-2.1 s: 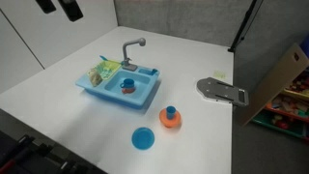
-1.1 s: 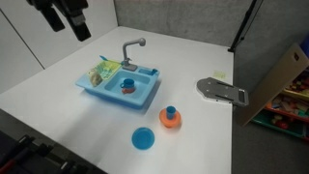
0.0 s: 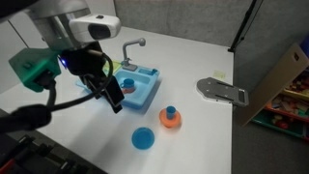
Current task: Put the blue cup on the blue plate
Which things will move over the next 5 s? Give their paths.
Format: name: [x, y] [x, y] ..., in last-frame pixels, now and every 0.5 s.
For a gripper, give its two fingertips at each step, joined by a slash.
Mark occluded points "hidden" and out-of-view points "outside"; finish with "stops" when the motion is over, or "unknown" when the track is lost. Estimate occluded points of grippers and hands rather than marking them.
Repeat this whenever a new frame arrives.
gripper: [118, 111]/[100, 99] [125, 128]/[110, 113] [139, 131]/[125, 115] [150, 122]/[138, 107] [159, 115]/[148, 102] [170, 111]/[159, 98] [178, 115]/[167, 101] [177, 120]/[167, 106] [173, 117]/[165, 107] [172, 113]/[168, 107] [168, 111]/[163, 105]

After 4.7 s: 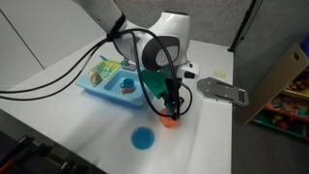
small blue cup: [169, 107] hidden hidden [142, 131] [142, 133] [142, 135] [142, 136] [142, 136] [142, 136] [142, 136] hidden
gripper: [172, 112]/[167, 106] [164, 113]/[159, 106] [153, 125]/[148, 118] [144, 136]/[139, 129] [141, 141]/[136, 134] [141, 140]/[137, 133] [143, 140]/[138, 133] [145, 140]/[139, 132] [148, 142]/[137, 127] [157, 136]/[145, 121] [167, 142]/[155, 123]

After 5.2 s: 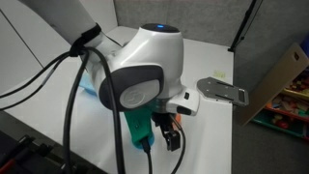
gripper: [169, 148]/[158, 127] [168, 161]/[159, 137] [169, 161]/[160, 137] [171, 163]/[161, 140] [170, 163]/[161, 142] [171, 164]/[161, 144] [170, 164]/[161, 144] [168, 161]/[159, 142] [166, 160]/[157, 141] [165, 161]/[155, 143] [162, 163]/[153, 144]

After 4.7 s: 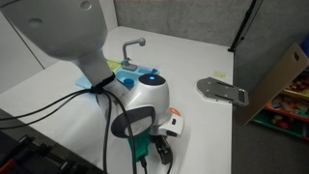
blue plate: hidden hidden [134, 135] [131, 133] [127, 130] [122, 128] [119, 126] [117, 124] stops
gripper: [164, 162]/[155, 143] [160, 162]/[151, 144] [156, 157]/[147, 140] [153, 155]/[144, 138] [149, 151]/[140, 136] [145, 147]/[135, 133] [142, 146]/[132, 132] [137, 145]/[128, 132] [136, 146]/[127, 132] [143, 145]/[133, 130] [140, 138]/[129, 124]

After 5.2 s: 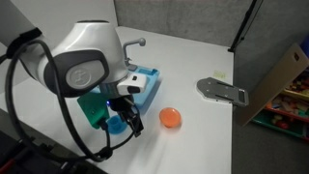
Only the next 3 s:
gripper: [137, 136]/[125, 122] [125, 123]/[112, 110] [111, 103]/[96, 89] [102, 89]/[85, 75] [91, 73]/[72, 60] [67, 54]/[45, 44] [42, 34]/[20, 28]

